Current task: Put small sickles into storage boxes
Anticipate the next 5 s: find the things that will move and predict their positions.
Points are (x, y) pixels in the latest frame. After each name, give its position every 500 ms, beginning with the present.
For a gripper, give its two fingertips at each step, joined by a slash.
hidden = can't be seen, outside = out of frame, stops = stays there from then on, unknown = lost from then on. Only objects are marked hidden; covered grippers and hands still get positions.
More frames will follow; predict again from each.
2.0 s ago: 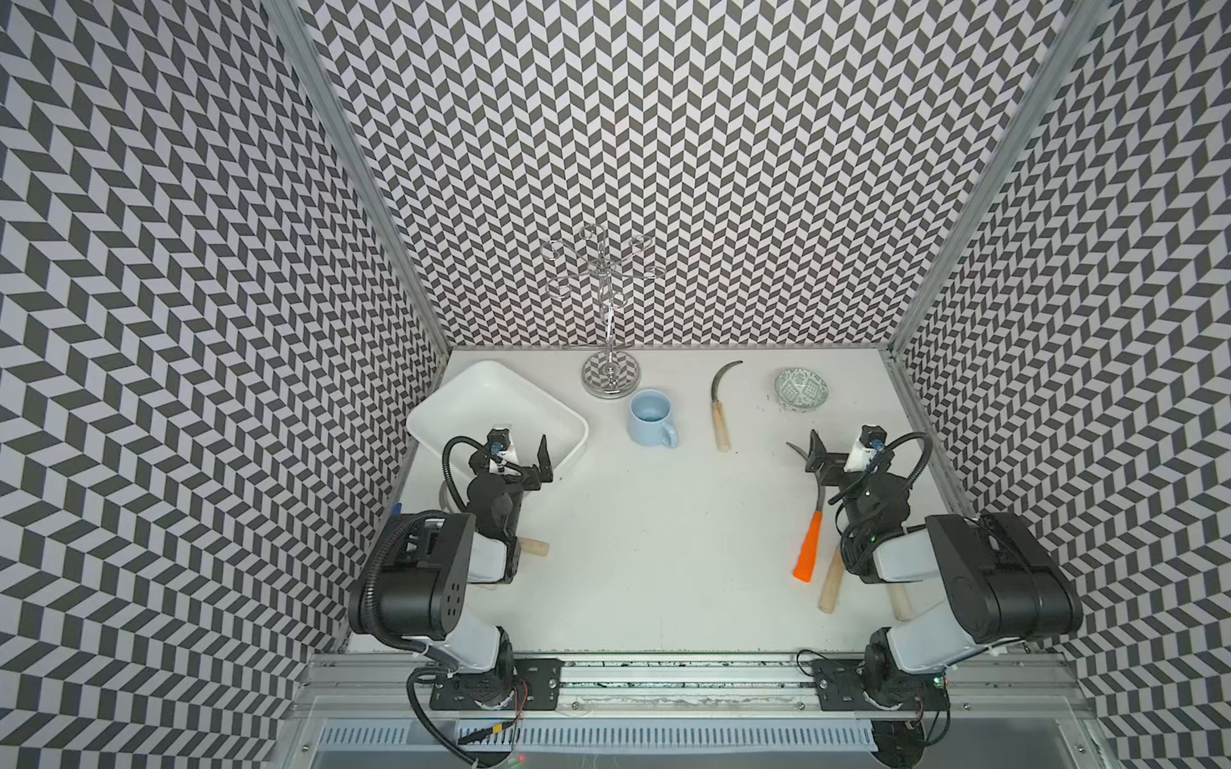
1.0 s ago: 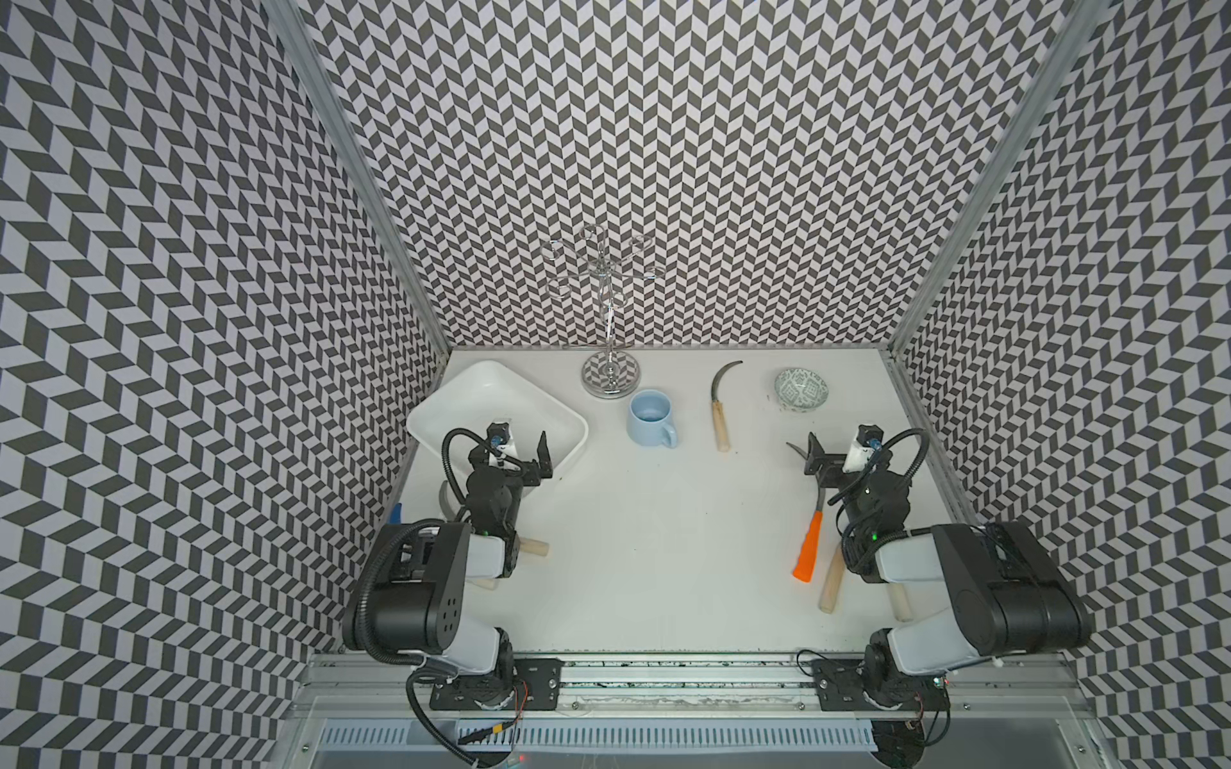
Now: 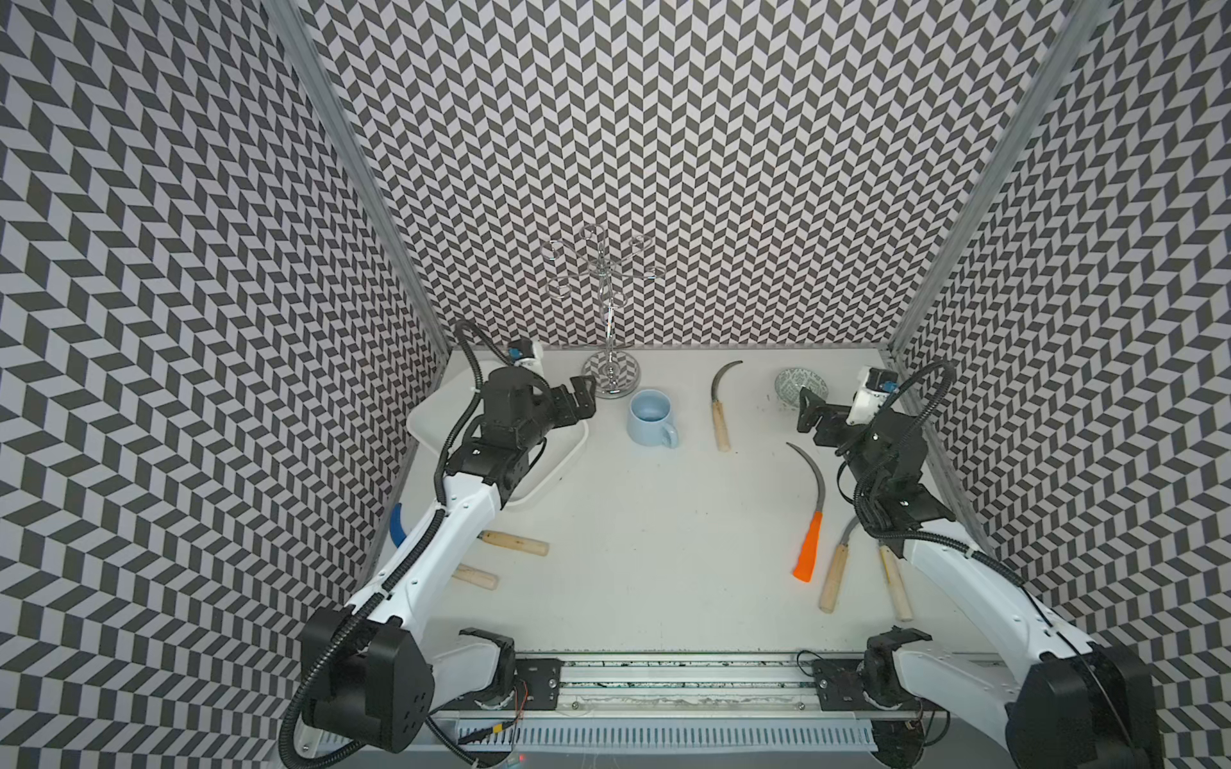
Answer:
light blue mug: (652, 417) (652, 417) (652, 417) (652, 417) (658, 405) (665, 389) (672, 374) stops
green patterned bowl: (800, 388) (800, 388) (800, 388) (800, 388) (800, 388) (800, 388) (800, 388) hidden hidden hidden (821, 365)
robot's left gripper: (551, 389)/(595, 379) (610, 448)/(648, 446) (625, 460)/(649, 459) (632, 441)/(652, 441) (643, 416)/(662, 416) (656, 395)/(675, 395) (652, 395)/(684, 394) (643, 389)/(681, 388) (634, 372)/(675, 373) (600, 384)/(640, 383) (588, 406)/(629, 402)
robot's right gripper: (804, 389)/(853, 395) (805, 373)/(851, 384) (793, 377)/(830, 392) (789, 380)/(827, 396) (782, 386)/(820, 403) (780, 388)/(817, 408) (774, 368)/(802, 395) (754, 377)/(777, 404) (743, 380)/(764, 409) (759, 370)/(780, 399) (788, 358)/(807, 389)

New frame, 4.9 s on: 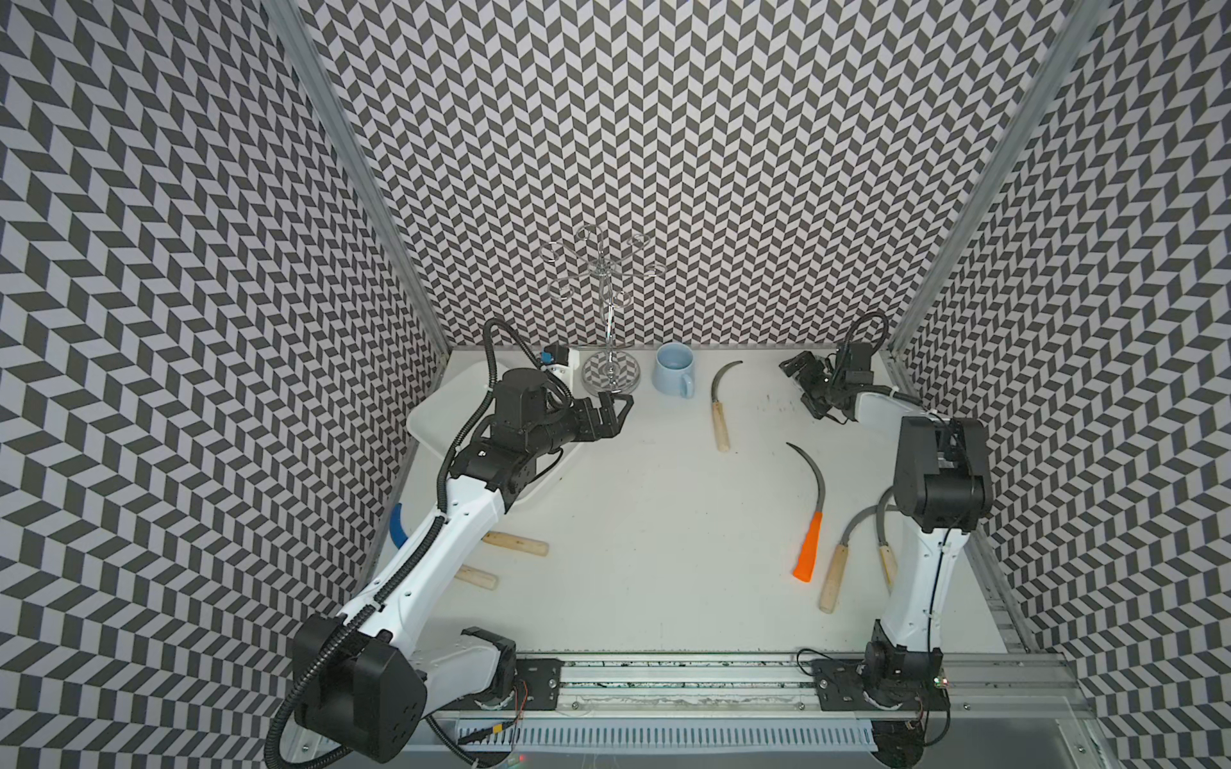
white storage box: (496, 431) (496, 431) (496, 431) (496, 431) (496, 431) (498, 436) (500, 448) (514, 429) (575, 448) (629, 482) (658, 533)
robot's left gripper: (592, 403)/(632, 399) (566, 446)/(610, 434) (549, 441)/(595, 439) (551, 455)/(581, 459) (558, 466)/(576, 469) (573, 463)/(584, 466) (587, 454)/(591, 455) (597, 438)/(600, 440) (647, 456)/(650, 458) (709, 523)/(713, 527) (722, 596)/(724, 600)
robot's right gripper: (783, 363)/(802, 395) (769, 368)/(790, 400) (748, 358)/(770, 387) (756, 395)/(777, 422) (755, 399)/(776, 427) (754, 406)/(775, 434) (753, 408)/(775, 436) (753, 409)/(775, 437) (781, 382)/(803, 412) (831, 386)/(853, 421) (829, 403)/(848, 440)

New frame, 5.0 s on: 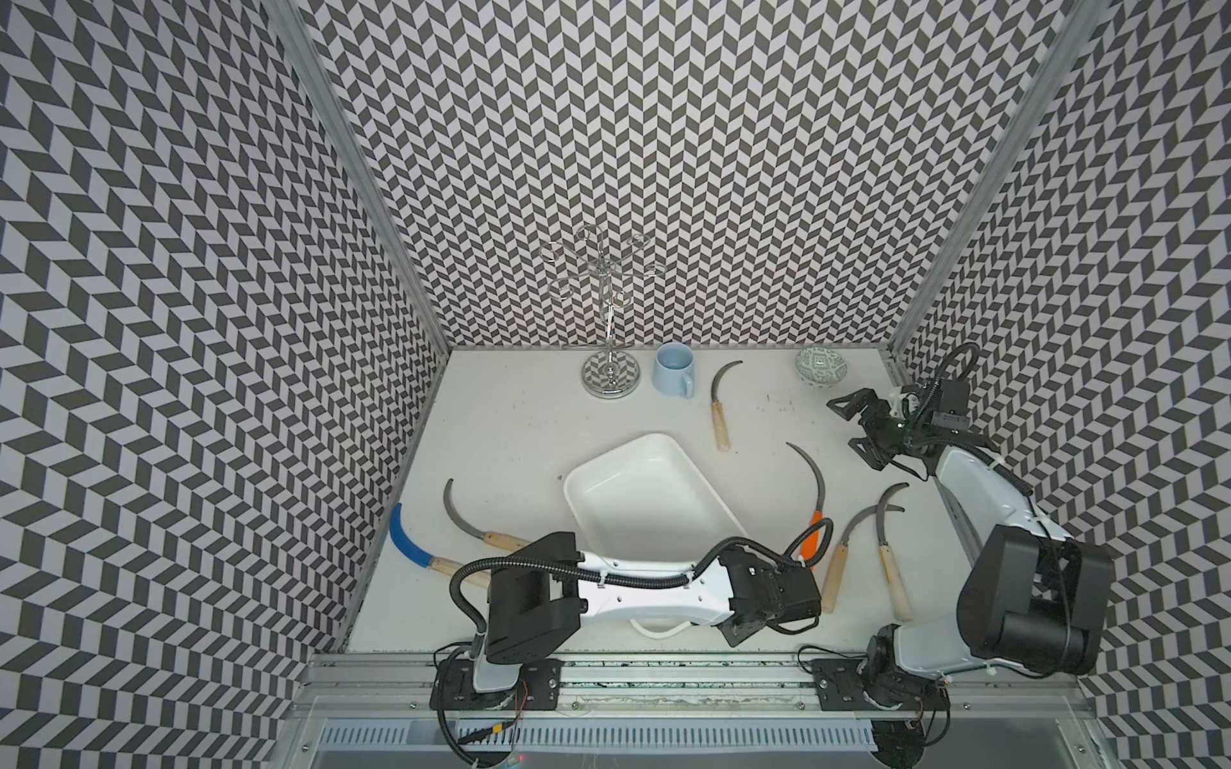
robot's left gripper: (722, 596)/(724, 600) (704, 570)/(735, 622) (636, 408)/(692, 411) (536, 438)/(567, 411) (560, 449)/(576, 416) (565, 433)/(581, 399) (568, 432)/(583, 398) (572, 438)/(584, 404) (572, 437)/(584, 403) (585, 434)/(598, 399) (587, 432)/(599, 398)
robot's right gripper: (829, 403)/(848, 440) (830, 404)/(849, 440) (830, 407)/(849, 443) (789, 388)/(815, 417) (726, 392)/(761, 404) (719, 409)/(749, 411) (712, 420)/(732, 421) (715, 425)/(725, 425) (717, 425)/(726, 425) (723, 412)/(733, 412) (737, 403)/(747, 403)

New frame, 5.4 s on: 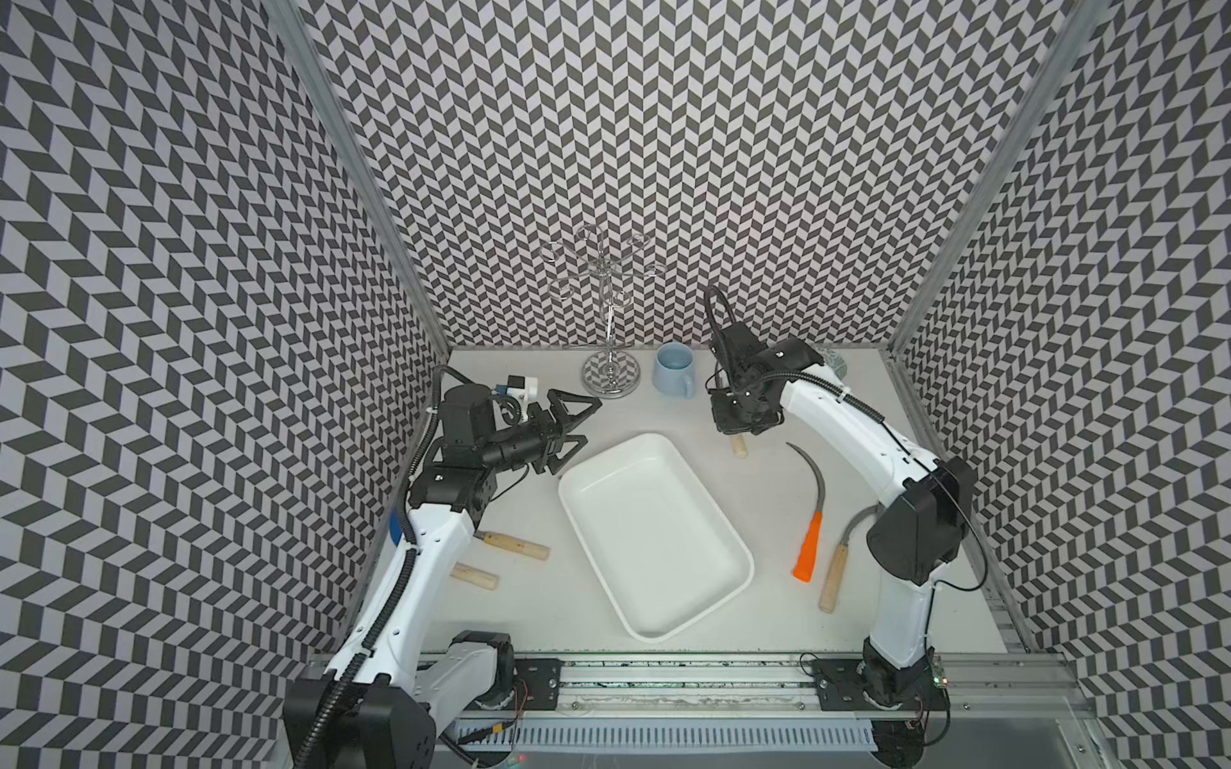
wooden-handled sickle: (735, 409) (699, 461) (664, 512) (642, 536) (630, 540) (625, 539) (622, 542) (619, 545) stops
robot's left gripper: (587, 437)/(600, 403) (581, 475)/(591, 436) (558, 485)/(567, 444) (547, 506)/(554, 462) (547, 513)/(554, 468) (544, 513)/(550, 469) (544, 514)/(551, 469) (544, 512)/(550, 466) (544, 511)/(550, 465) (542, 507)/(547, 461) (535, 501)/(541, 455)
robot's right gripper: (725, 426)/(736, 425) (673, 498)/(684, 494) (651, 549)/(661, 544) (628, 556)/(639, 551) (629, 571)/(639, 566) (621, 575)/(631, 570) (618, 580)/(627, 575) (617, 582)/(627, 577) (611, 585)/(633, 574) (606, 588)/(647, 564) (624, 554)/(667, 525)

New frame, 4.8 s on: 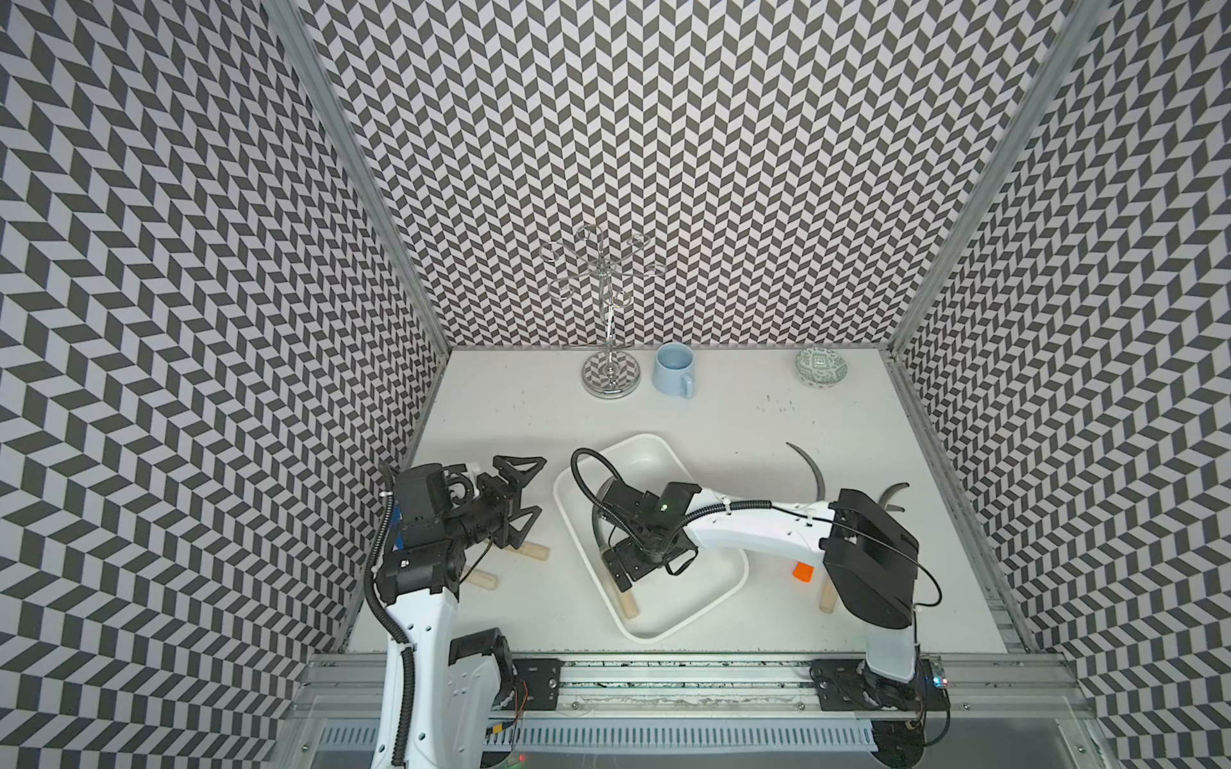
robot's left gripper: (540, 506)/(544, 460) (522, 481)/(536, 438) (585, 482)/(615, 450) (617, 491)/(662, 483) (624, 480)/(670, 488) (624, 480)/(669, 490) (628, 469)/(674, 479) (630, 467)/(675, 478) (631, 468)/(676, 479) (637, 463)/(682, 475) (642, 465)/(686, 476)
robot's right gripper: (616, 575)/(660, 549) (632, 522)/(678, 493) (714, 453)/(765, 447) (753, 450)/(805, 458) (773, 464)/(825, 484) (788, 481)/(837, 504) (798, 498)/(843, 520) (811, 514)/(847, 532) (812, 515)/(841, 531) (810, 519)/(835, 531) (809, 522)/(830, 532)

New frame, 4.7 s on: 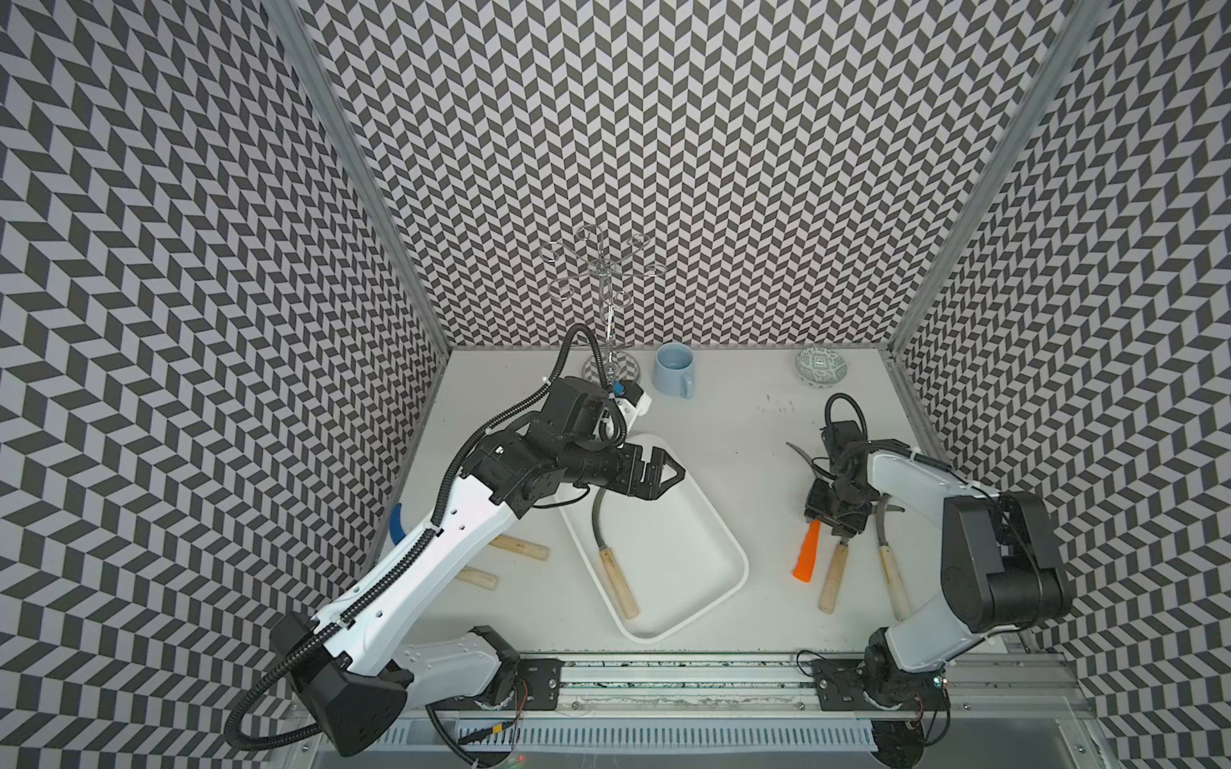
orange-handled sickle: (810, 513) (812, 515) (816, 515) (815, 506) (814, 498) (812, 486) (812, 483) (814, 483) (804, 473) (790, 466) (761, 467)
robot's left gripper: (640, 464)/(684, 475) (642, 465)/(687, 476) (644, 461)/(688, 472) (642, 452)/(687, 464) (637, 449)/(683, 459) (635, 448)/(681, 457) (617, 454)/(663, 457) (618, 454)/(664, 457) (605, 463)/(650, 462) (592, 475)/(635, 470) (587, 477)/(629, 469)
robot's right gripper: (809, 520)/(832, 532) (811, 523)/(829, 532) (814, 525)/(827, 530) (817, 526)/(825, 529) (816, 518)/(824, 521) (813, 497)/(821, 500) (814, 494)/(821, 497) (815, 492)/(823, 495) (809, 483)/(817, 486) (793, 472)/(801, 474) (760, 466)/(768, 467)

